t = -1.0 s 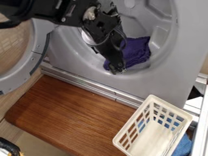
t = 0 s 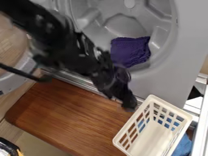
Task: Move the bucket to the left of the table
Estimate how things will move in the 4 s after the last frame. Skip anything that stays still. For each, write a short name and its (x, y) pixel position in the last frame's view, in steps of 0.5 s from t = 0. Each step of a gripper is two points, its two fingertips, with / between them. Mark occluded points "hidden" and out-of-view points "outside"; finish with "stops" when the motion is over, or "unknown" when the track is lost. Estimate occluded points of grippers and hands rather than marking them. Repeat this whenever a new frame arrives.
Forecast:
white plastic basket: (153, 131) (153, 131) (153, 131) (151, 127) (141, 110) (103, 97) (72, 95) (71, 102) (71, 109)
black robot gripper: (128, 111)/(135, 109) (136, 127)/(145, 124) (137, 128)/(149, 128) (133, 120)/(147, 122) (123, 99)/(137, 101) (87, 87)/(101, 86) (58, 87)/(72, 82) (59, 94)/(72, 89) (61, 100)/(73, 95)

